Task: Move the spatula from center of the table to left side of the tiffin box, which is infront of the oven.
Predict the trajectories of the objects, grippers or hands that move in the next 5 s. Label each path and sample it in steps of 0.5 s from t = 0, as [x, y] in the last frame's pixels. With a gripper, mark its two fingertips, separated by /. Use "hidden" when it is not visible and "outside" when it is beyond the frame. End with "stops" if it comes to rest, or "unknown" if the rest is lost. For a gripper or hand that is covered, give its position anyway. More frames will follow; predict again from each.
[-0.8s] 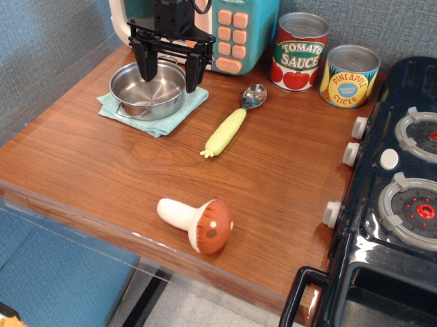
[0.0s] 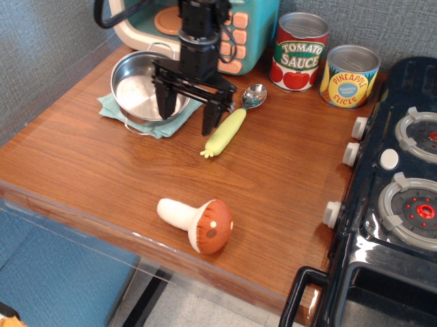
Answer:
spoon with yellow-green handle: [234, 121] [234, 121] [234, 121] [234, 121] [233, 121] [177, 86] [100, 59] [54, 89] [62, 106] [66, 113] [67, 114]
small steel pot: [150, 89] [151, 96] [152, 103] stops
light blue cloth: [153, 104] [156, 108] [159, 111] stops
black robot gripper: [165, 118]/[207, 134] [175, 109]/[218, 128] [185, 100]/[229, 121] [197, 126]/[232, 140] [208, 139]/[229, 149] [153, 108]/[174, 116] [75, 82]/[96, 88] [29, 106]/[47, 114] [37, 122]/[55, 129] [36, 121]/[58, 130] [28, 108]/[56, 120]

